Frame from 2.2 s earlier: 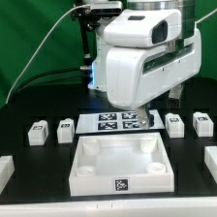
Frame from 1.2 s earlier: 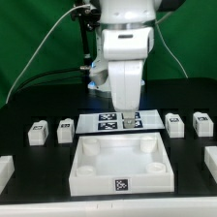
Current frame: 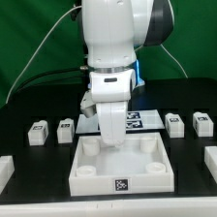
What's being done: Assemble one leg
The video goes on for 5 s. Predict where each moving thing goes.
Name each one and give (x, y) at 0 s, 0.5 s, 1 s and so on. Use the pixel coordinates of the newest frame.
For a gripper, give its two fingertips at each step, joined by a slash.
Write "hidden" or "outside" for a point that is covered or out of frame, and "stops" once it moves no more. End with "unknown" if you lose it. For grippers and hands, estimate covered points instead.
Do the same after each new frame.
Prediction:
white square tabletop: (121, 164) (117, 165) (136, 170) (154, 175) (166, 176) stops
robot gripper: (117, 146)/(117, 141) (117, 145)/(116, 141) (133, 150)/(132, 146) (149, 155)/(148, 151) (159, 157)/(158, 152) (159, 162)/(156, 146) (158, 166)/(154, 143) (161, 158)/(160, 136) (175, 126)/(187, 109) (181, 119)/(203, 109) (187, 113)/(215, 109)

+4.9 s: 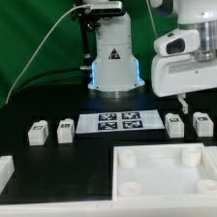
white table leg with tags: (203, 124) (203, 124) (203, 124) (203, 124) (203, 124) (206, 124) (206, 123) (206, 120) (208, 104) (206, 90) (201, 86)
robot gripper: (186, 113)/(215, 109) (188, 112)/(215, 110) (190, 114)/(215, 112) (190, 120)/(215, 118) (190, 127)/(215, 126) (197, 128)/(215, 127) (199, 128)/(214, 127) (198, 124)/(214, 123) (201, 102)/(215, 100) (200, 79)/(215, 77) (191, 68)/(215, 65)

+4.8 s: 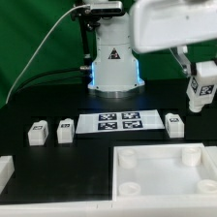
white table leg with tags: (202, 85) (201, 87) (208, 105) (215, 135) (215, 152) (213, 159) (212, 163) (209, 164) stops
robot gripper: (194, 70)/(215, 67) (187, 65)/(215, 63) (194, 82)/(215, 80) (205, 111)/(215, 108) (205, 129)/(215, 125) (199, 137)/(215, 134) (197, 141)/(215, 138) (190, 145)/(215, 140) (184, 146)/(215, 139) (182, 144)/(215, 138) (183, 144)/(215, 138)

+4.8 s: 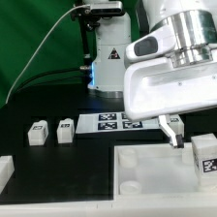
robot gripper: (181, 142)/(215, 137) (186, 146)/(215, 141) (192, 150)/(215, 144) (196, 152)/(215, 148) (194, 150)/(215, 152) (194, 147)/(215, 154) (199, 144)/(215, 155) (191, 146)/(215, 157) (187, 152)/(215, 151) (188, 154)/(215, 150) (194, 150)/(215, 153)

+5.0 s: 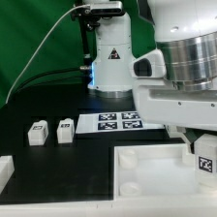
robot gripper: (194, 150)/(215, 153) (200, 147)/(215, 158) (197, 146)/(215, 158) (191, 150)/(215, 154) (192, 152)/(215, 153) (195, 153)/(215, 153) (193, 147)/(210, 157) (193, 146)/(210, 158) (185, 151)/(215, 155) (191, 155)/(215, 149) (195, 152)/(215, 152)

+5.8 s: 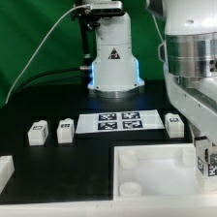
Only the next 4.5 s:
robot gripper: (200, 146)/(211, 160) (198, 144)/(215, 161) (188, 148)/(215, 155) (190, 152)/(215, 151) (200, 150)/(215, 153) (202, 147)/(215, 157) (201, 147)/(215, 160) (190, 149)/(215, 159) (175, 152)/(215, 151) (184, 155)/(215, 150)

